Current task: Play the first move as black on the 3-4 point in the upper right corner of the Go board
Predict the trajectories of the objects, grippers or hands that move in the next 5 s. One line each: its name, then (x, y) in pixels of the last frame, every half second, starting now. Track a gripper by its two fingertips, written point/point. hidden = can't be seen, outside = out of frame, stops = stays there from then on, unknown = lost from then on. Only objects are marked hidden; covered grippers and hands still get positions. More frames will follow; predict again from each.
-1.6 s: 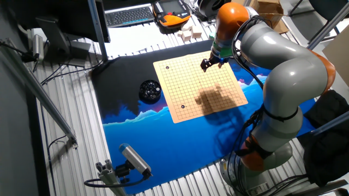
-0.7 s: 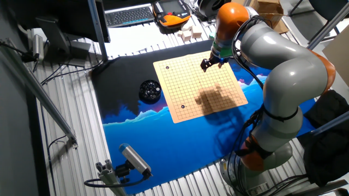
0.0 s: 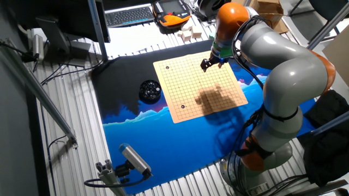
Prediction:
gripper: (204, 71)/(218, 67) (205, 71)/(216, 68) (208, 71)/(213, 69) (210, 70)/(210, 70) (210, 70)/(210, 70) (210, 70)/(210, 70) (210, 70)/(210, 70) (210, 70)/(210, 70) (207, 68)/(207, 68) (197, 67)/(197, 67) (189, 77)/(189, 77)

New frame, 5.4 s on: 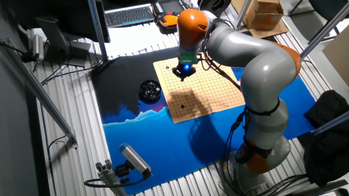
gripper: (183, 80)/(183, 80) (177, 81)/(177, 81) (172, 81)/(174, 81) (162, 82)/(167, 83) (157, 84)/(161, 85) (153, 86)/(158, 87) (150, 89)/(154, 90) stops

